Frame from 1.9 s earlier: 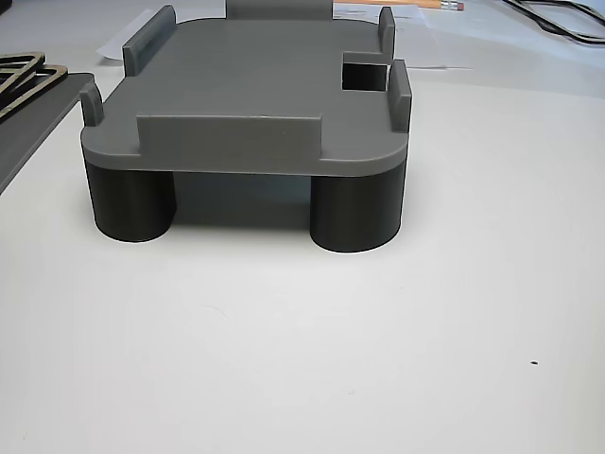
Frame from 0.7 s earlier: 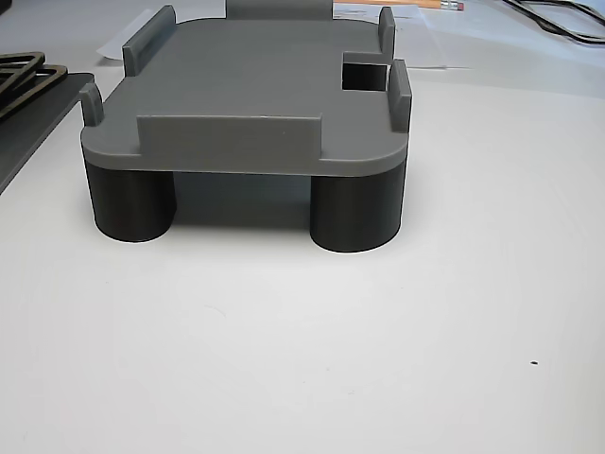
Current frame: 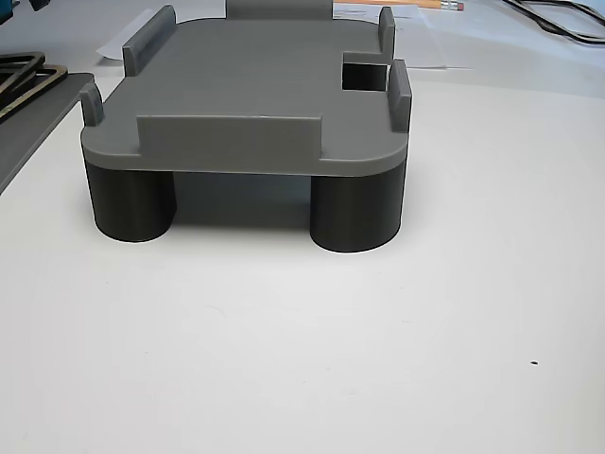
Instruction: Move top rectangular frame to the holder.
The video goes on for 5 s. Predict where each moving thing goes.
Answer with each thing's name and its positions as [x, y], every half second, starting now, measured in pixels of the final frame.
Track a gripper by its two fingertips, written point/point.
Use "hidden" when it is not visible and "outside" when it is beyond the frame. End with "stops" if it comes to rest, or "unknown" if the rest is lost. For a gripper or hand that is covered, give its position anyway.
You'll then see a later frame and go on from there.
black robot gripper: [0, 24]/[37, 11] [4, 36]/[40, 24] [8, 48]/[43, 37] [11, 61]/[45, 50] [11, 64]/[41, 57] [11, 68]/[37, 64] [11, 70]/[34, 68] outside outside outside outside

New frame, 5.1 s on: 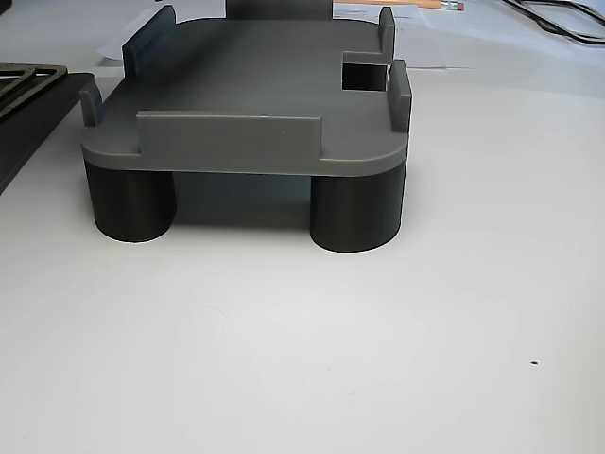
black and tan rectangular frame: hidden hidden [278, 4] [268, 12] [259, 20] [255, 32] [255, 46] [255, 61] [255, 70] stops
black robot gripper: outside outside [129, 53]/[146, 47] [120, 62]/[139, 56] [111, 71]/[132, 65] [98, 77]/[130, 71] [83, 81]/[130, 76] [67, 84]/[130, 80] outside outside outside

